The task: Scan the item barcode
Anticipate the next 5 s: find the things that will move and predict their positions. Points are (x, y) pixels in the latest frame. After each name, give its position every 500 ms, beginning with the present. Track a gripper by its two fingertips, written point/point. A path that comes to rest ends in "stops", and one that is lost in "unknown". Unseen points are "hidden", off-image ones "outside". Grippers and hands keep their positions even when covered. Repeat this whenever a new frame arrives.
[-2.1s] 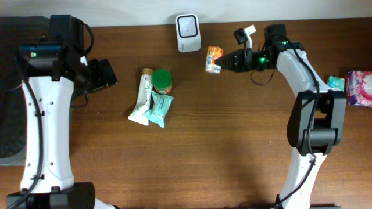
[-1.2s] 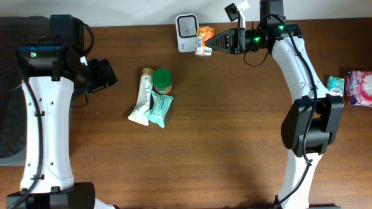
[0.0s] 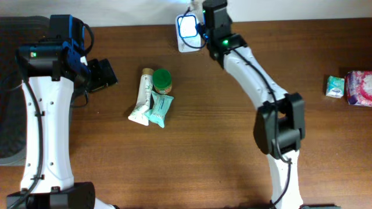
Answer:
teal wipes pouch: (159, 109) (159, 109) (159, 109) (159, 109) (159, 109) (159, 109) (159, 110) (173, 107) (199, 101) (210, 99) (210, 101)
robot's right gripper: (208, 12)/(208, 12) (196, 22)/(196, 22) (305, 49)/(305, 49) (323, 69)/(340, 73) (268, 49)/(287, 57) (170, 92)/(193, 87) (142, 116)/(167, 103) (150, 111)/(168, 108) (202, 100)/(221, 97) (196, 92)/(216, 91) (199, 98)/(217, 95)

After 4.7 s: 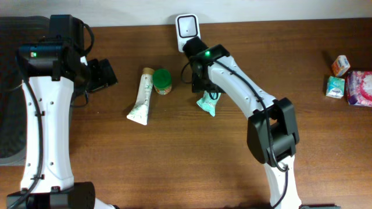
teal wipes pouch: (210, 99) (210, 103) (217, 91) (212, 95) (210, 97) (210, 98) (211, 95) (213, 86) (217, 84) (224, 94) (227, 98)
robot's right gripper: (201, 89)/(221, 89) (201, 101)/(217, 98) (213, 88)/(219, 88) (213, 85)/(218, 87) (189, 84)/(211, 81) (196, 91)/(214, 89) (201, 98)/(213, 96) (214, 92)/(215, 92) (207, 94)/(208, 95) (237, 85)/(253, 89) (237, 99)/(237, 99)

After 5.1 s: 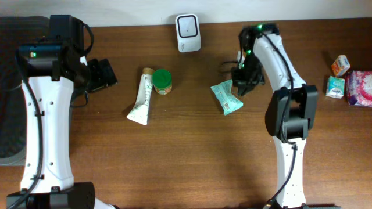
teal wipes pouch: (227, 98) (227, 98) (227, 99) (228, 100) (228, 100) (221, 101) (215, 101) (215, 101) (211, 101) (210, 94) (221, 93)
robot's right gripper: (240, 94)/(240, 94) (226, 97)/(226, 97) (226, 85)/(226, 85) (224, 91)/(224, 91) (229, 99)/(233, 98) (209, 98)/(213, 98) (221, 92)/(244, 95) (218, 93)/(238, 99) (209, 100)/(215, 102) (209, 80)/(210, 80) (217, 89)/(235, 93)

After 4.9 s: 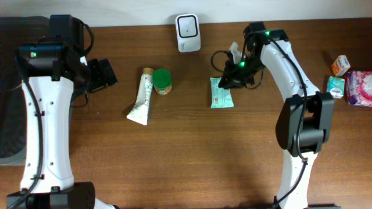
teal wipes pouch: (221, 93) (221, 93) (219, 89) (214, 79) (206, 69) (197, 57) (197, 63) (201, 73) (192, 62) (193, 71) (200, 76)
robot's right gripper: (220, 87)/(223, 87) (224, 88)/(245, 93) (218, 87)/(233, 93) (214, 90)/(214, 90) (206, 55)/(207, 55) (192, 55)/(192, 55) (196, 64)/(196, 64) (197, 71)/(197, 71) (187, 58)/(187, 58) (189, 66)/(189, 66) (192, 67)/(192, 67)

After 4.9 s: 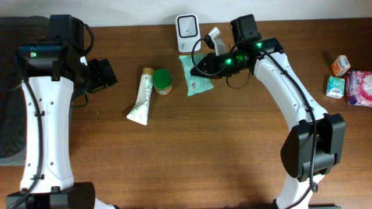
teal wipes pouch: (196, 74) (214, 82) (233, 90) (227, 102) (217, 105) (216, 104) (209, 83) (192, 16) (189, 13) (209, 19) (262, 41)
robot's right gripper: (193, 72)/(193, 72) (195, 68)/(196, 68) (235, 81)/(235, 81) (218, 99)/(227, 97) (192, 91)/(212, 87) (213, 98)/(225, 94) (216, 100)/(217, 100) (196, 20)/(196, 19) (194, 17)/(194, 17) (196, 17)/(196, 17) (296, 56)/(296, 56)

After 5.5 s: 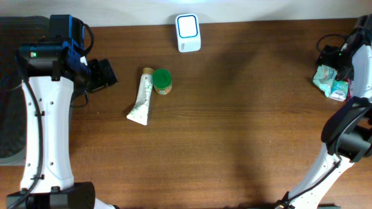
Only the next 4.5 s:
green-lidded jar: (162, 81) (162, 81) (162, 81) (162, 81) (162, 81) (162, 81) (162, 82) (176, 88) (201, 94) (212, 91)
robot's right gripper: (318, 61)/(343, 73) (214, 67)/(234, 71) (174, 81)/(195, 78) (153, 69)/(176, 61) (151, 68)/(176, 68) (148, 73)/(173, 70) (150, 84)/(169, 78) (160, 90)/(173, 85) (209, 90)/(225, 87) (207, 78)/(235, 75)

